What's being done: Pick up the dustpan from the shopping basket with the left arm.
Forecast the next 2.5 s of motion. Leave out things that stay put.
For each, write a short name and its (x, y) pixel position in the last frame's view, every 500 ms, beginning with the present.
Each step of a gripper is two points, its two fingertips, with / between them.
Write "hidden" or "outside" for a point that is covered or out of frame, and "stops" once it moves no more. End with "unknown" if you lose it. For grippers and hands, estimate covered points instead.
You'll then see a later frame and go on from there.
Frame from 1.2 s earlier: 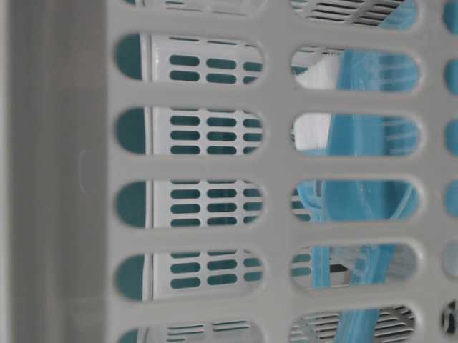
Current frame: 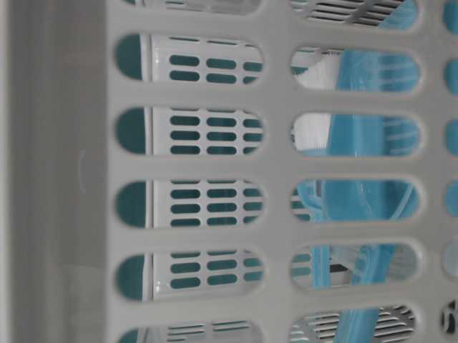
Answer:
blue plastic dustpan: (384, 143) (384, 143) (384, 143) (383, 143) (250, 115) (116, 88)
black robot gripper: outside (281, 279)/(269, 336) (361, 280)/(412, 314) (372, 287)/(405, 309) outside outside

